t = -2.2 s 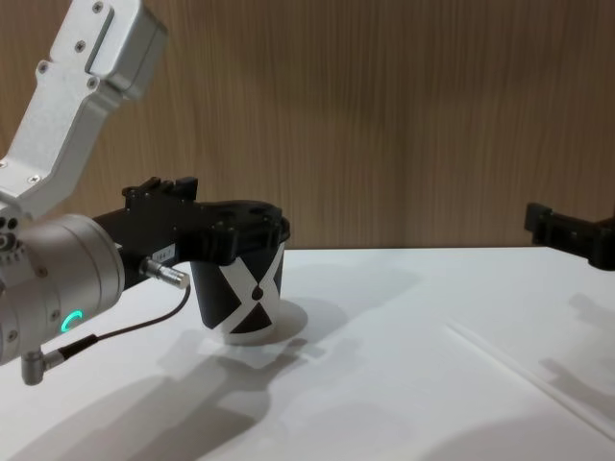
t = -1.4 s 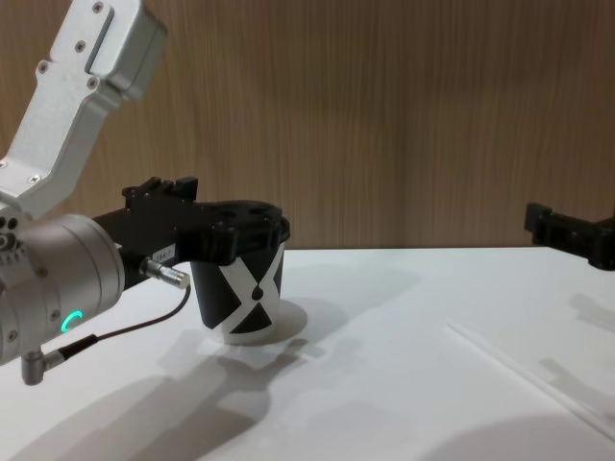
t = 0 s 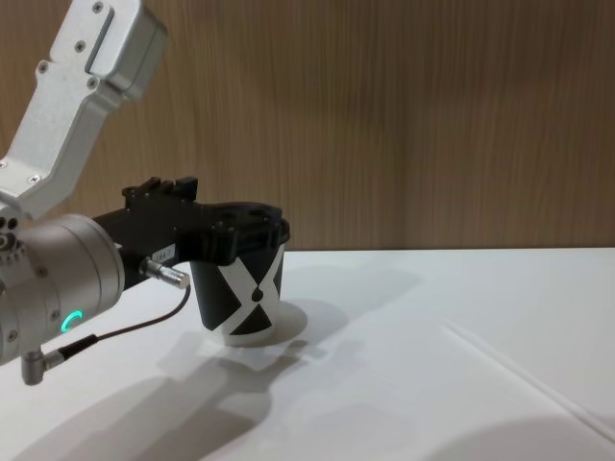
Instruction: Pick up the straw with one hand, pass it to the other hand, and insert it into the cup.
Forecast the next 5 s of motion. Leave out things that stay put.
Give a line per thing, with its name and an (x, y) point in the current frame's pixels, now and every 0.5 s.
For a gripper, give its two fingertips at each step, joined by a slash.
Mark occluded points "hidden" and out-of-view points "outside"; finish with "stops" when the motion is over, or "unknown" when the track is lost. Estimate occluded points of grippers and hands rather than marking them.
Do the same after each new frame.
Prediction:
right gripper: outside outside (606, 328)/(613, 314) (583, 373)/(613, 355) (570, 394)/(613, 378) (563, 412)/(613, 397) (562, 424)/(613, 410) (566, 431)/(613, 416) (573, 432)/(613, 419) (591, 432)/(613, 423) (608, 430)/(613, 425)

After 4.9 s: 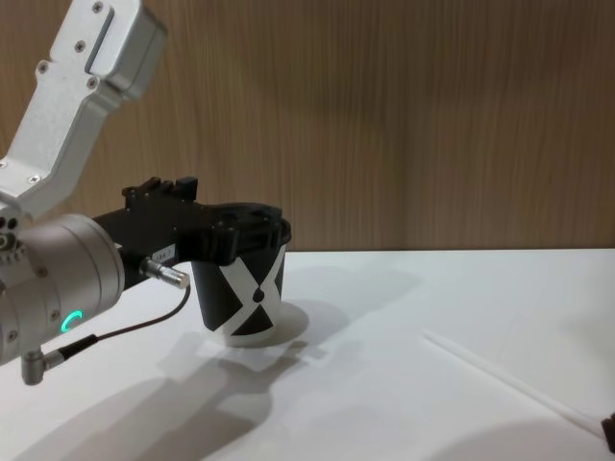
white straw: (527, 390) (534, 373) (536, 233) (529, 94) (504, 52) (472, 35) (440, 25) (416, 25) (407, 26) stops
left gripper: (192, 188)/(276, 221) (192, 188)/(276, 221) (192, 188)/(276, 221) (192, 188)/(276, 221) (192, 188)/(276, 221) (192, 188)/(276, 221) (193, 187)/(277, 219) (203, 163)/(287, 194) (230, 73)/(318, 95) (258, 0)/(342, 0) outside
right gripper: (607, 434)/(613, 429) (612, 412)/(613, 407) (603, 275)/(613, 270) (587, 140)/(601, 137) (540, 82)/(553, 81) (484, 39)/(496, 40) (432, 9)/(444, 10) (406, 9)/(418, 10) (398, 10)/(410, 11) stops

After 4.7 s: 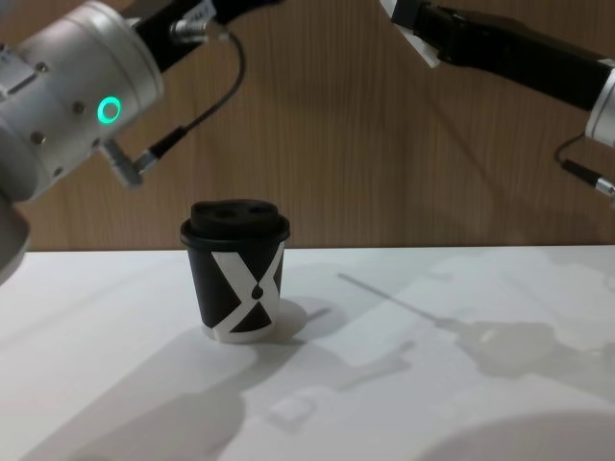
white straw: (404, 26) (404, 26) (404, 26) (404, 26) (404, 26) (404, 26) (404, 26) (404, 26) (397, 31) (383, 34) (344, 36)
right gripper: (396, 10)/(407, 11) (396, 10)/(407, 11) (396, 10)/(407, 11) (396, 10)/(407, 11) (396, 10)/(407, 11) (396, 10)/(407, 11) (396, 10)/(407, 11) (396, 10)/(407, 11) (391, 9)/(410, 11) (378, 7)/(417, 10) (367, 7)/(424, 9)

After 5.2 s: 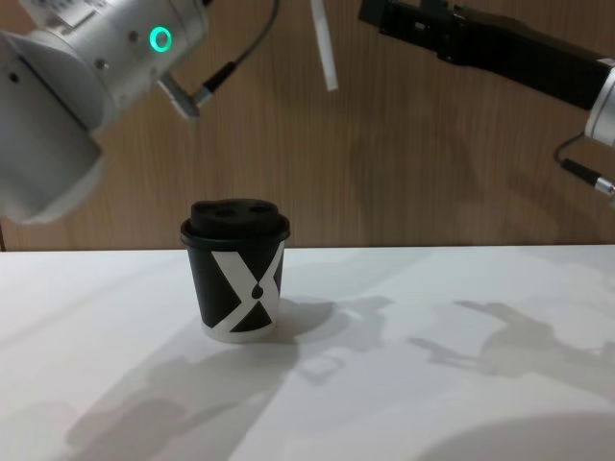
white straw: (323, 37) (281, 37) (258, 43) (258, 54) (252, 66) (253, 67) (266, 70) (269, 76) (263, 78) (259, 82) (259, 89)
left gripper: outside outside outside (258, 0)/(276, 0) (252, 0)/(268, 0) (257, 0)/(273, 0) (270, 3)/(286, 3) (273, 8)/(290, 10) (268, 13)/(285, 14) (264, 18)/(281, 20) (264, 26)/(281, 28)

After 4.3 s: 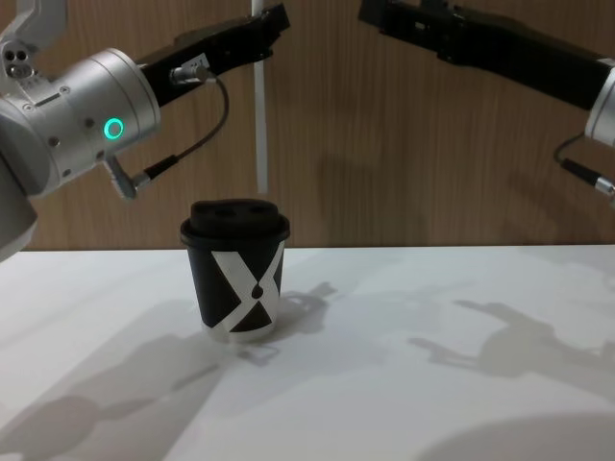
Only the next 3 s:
white straw: (259, 80) (259, 86) (258, 93) (258, 100) (260, 111) (262, 123) (266, 201)
left gripper: (264, 15)/(282, 16) (264, 23)/(281, 24) (264, 31)/(280, 32) (263, 38)/(280, 40) (265, 51)/(282, 53) (267, 63)/(283, 65) (275, 60)/(310, 56)

